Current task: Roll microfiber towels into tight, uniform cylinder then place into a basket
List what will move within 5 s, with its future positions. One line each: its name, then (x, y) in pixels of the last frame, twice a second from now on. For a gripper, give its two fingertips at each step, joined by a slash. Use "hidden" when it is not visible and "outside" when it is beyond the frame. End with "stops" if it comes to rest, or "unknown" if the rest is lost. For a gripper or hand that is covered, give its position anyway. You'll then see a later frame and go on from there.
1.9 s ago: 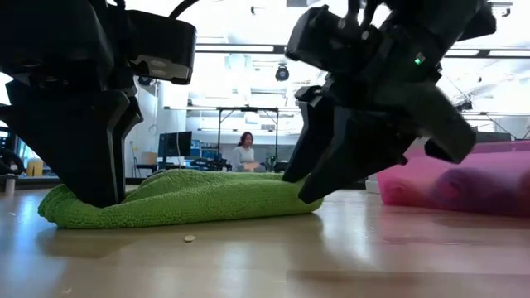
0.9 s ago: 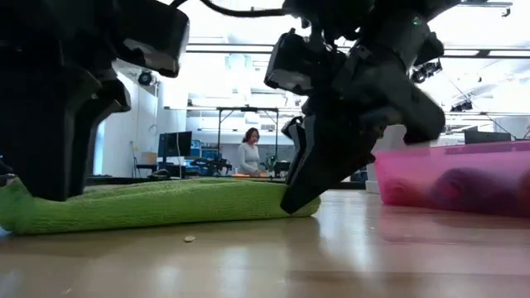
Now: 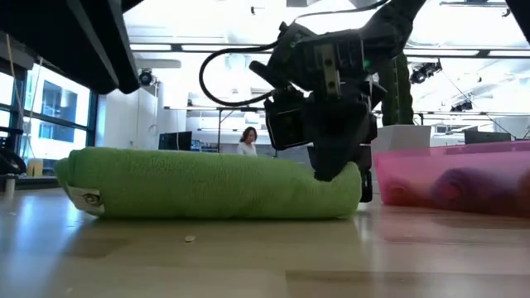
green microfiber towel: (207, 185) (212, 189) (217, 194) (207, 197) (199, 200) (201, 200) (203, 200) (203, 202) (193, 201) (169, 191) (149, 184)
robot's left gripper: (132, 61)/(113, 57) (148, 115)/(133, 120) (141, 169)/(130, 178) (53, 210)/(26, 213) (44, 207)/(39, 206) (95, 184)/(92, 182) (102, 184)/(100, 182) (103, 183)/(101, 181) (106, 179)/(102, 177) (3, 139)/outside (33, 98)/(23, 96)
robot's right gripper: (325, 185)/(326, 187) (324, 177)/(324, 178) (321, 181)/(321, 182) (330, 166)/(313, 187) (350, 142)/(323, 139) (340, 109)/(315, 104) (362, 142)/(312, 126) (338, 185)/(315, 170) (332, 202)/(331, 202) (305, 157)/(305, 157) (295, 211)/(296, 212)

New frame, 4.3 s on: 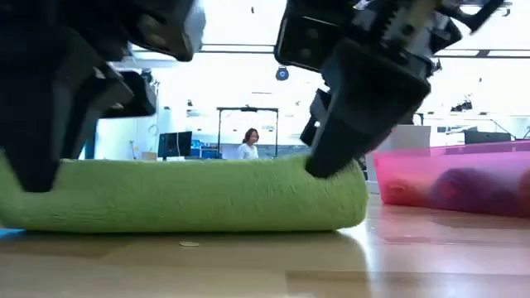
green microfiber towel: (178, 195) (156, 186) (148, 186) (149, 187) (151, 189) (160, 192) (178, 194) (188, 196) (186, 200) (185, 200) (222, 181)
robot's left gripper: (41, 156)/(33, 153) (20, 94)/(9, 91) (31, 111)/(12, 109) (77, 50)/(17, 38) (127, 121)/(90, 132) (98, 193)/(58, 208) (147, 195)/(140, 201) (160, 197)/(155, 200) (159, 197)/(154, 201) (133, 180)/(114, 179) (15, 142)/outside
robot's right gripper: (315, 180)/(314, 180) (293, 182)/(293, 183) (287, 213)/(287, 214) (286, 214)/(287, 215) (285, 214)/(285, 214) (285, 187)/(284, 200) (273, 66)/(253, 80) (267, 144)/(243, 137) (246, 215)/(225, 189) (240, 221)/(233, 210) (257, 203)/(257, 202)

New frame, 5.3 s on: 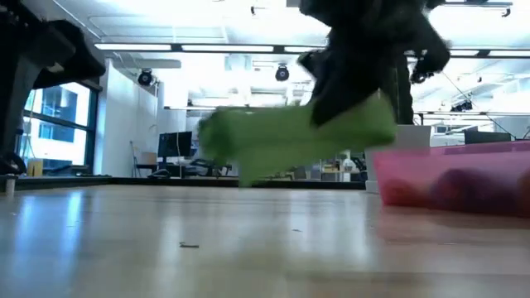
green microfiber towel: (296, 137) (422, 98) (470, 147) (468, 153) stops
robot's left gripper: outside (56, 107)/(7, 85) (75, 110)/(36, 92) (98, 113)/(69, 97) (99, 113)/(70, 97) (139, 34)/(126, 18) outside outside (90, 32)/(76, 11) (122, 55)/(104, 38) (147, 87)/(136, 75)
robot's right gripper: (305, 128)/(304, 128) (414, 89)/(414, 89) (469, 147)/(468, 147) (473, 157)/(469, 156) (486, 156)/(463, 153) (459, 73)/(436, 83) (432, 30)/(419, 49) (431, 41)/(415, 59) (424, 78)/(411, 92) (423, 86)/(412, 98) (425, 92)/(414, 106)

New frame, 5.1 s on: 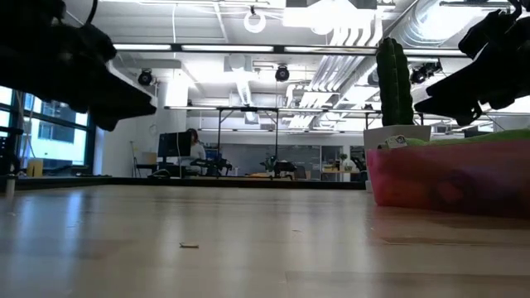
robot's left gripper: (156, 94)/(150, 83) (155, 121)/(157, 116) (157, 89)/(158, 79) (155, 82)/(160, 73) (136, 67)/(142, 58) (121, 62)/(128, 53) (118, 65)/(125, 57) stops
robot's right gripper: (426, 91)/(415, 107) (428, 97)/(414, 104) (432, 79)/(418, 88) (410, 79)/(408, 88) (406, 98)/(414, 103) (409, 101)/(419, 105) stops

